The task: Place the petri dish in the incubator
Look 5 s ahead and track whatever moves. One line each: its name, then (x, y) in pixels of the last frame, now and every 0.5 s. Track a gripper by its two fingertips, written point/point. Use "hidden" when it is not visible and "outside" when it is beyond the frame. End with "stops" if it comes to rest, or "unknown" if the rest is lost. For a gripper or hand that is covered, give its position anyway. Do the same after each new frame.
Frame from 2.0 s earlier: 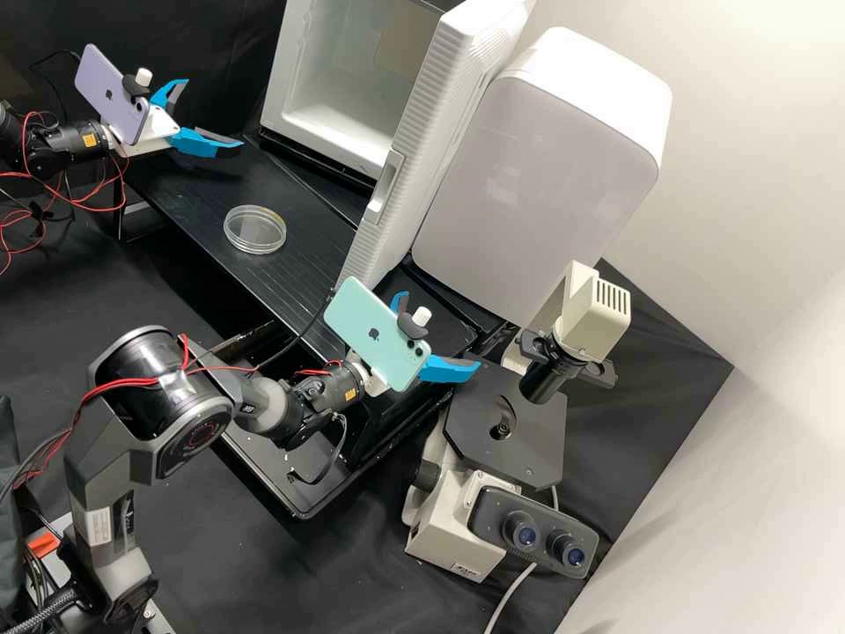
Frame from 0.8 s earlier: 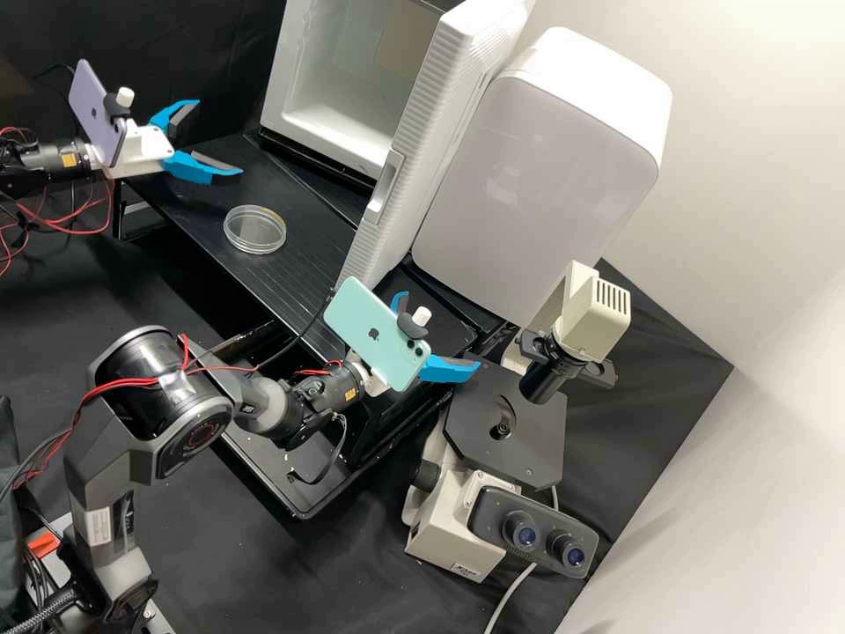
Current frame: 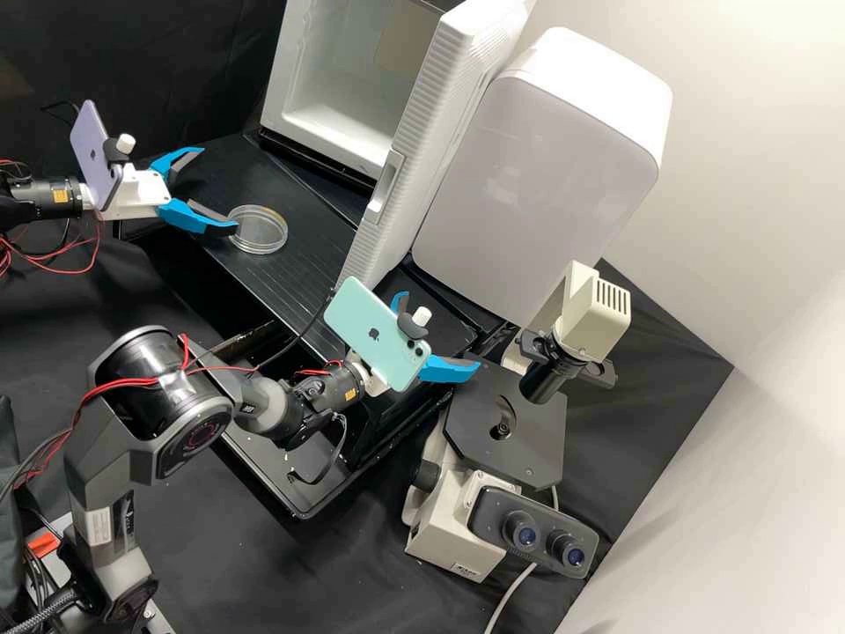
left gripper: (239, 223)/(205, 148) (250, 244)/(220, 170) (252, 260)/(230, 185) (259, 256)/(236, 192) (276, 256)/(251, 192) (280, 266)/(255, 194) stops

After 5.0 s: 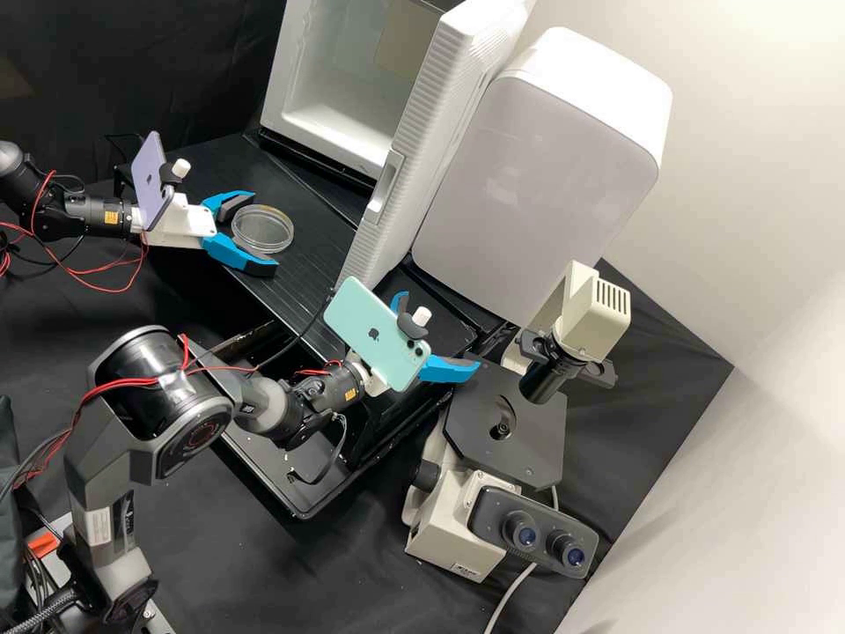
clear petri dish: (263, 228) (263, 228) (264, 231) (266, 233) (266, 233) (264, 218) (266, 179) (285, 154) (325, 121) (345, 114) (353, 124)
left gripper: (277, 264)/(255, 194) (277, 264)/(255, 194) (280, 258)/(260, 198) (281, 253)/(263, 200) (281, 251)/(264, 200) (278, 237)/(261, 186) (281, 198)/(261, 146) (301, 174)/(276, 121) (349, 136)/(312, 90) (372, 127)/(328, 84) (381, 137)/(334, 95)

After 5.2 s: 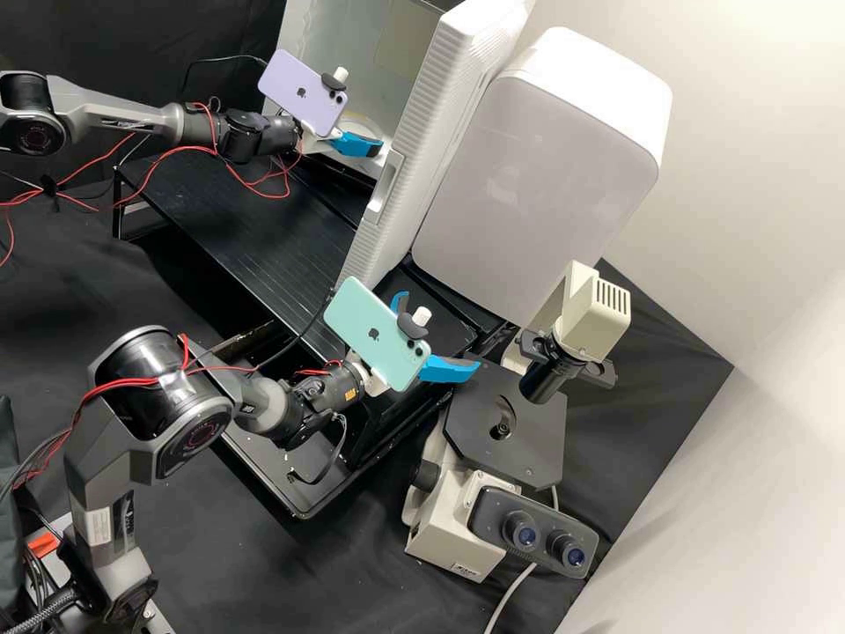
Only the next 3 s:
left gripper: (383, 143)/(335, 100) (387, 137)/(338, 96) (382, 129)/(331, 88) (379, 128)/(325, 83) (376, 131)/(319, 80) (370, 141)/(310, 82) (346, 169)/(293, 91)

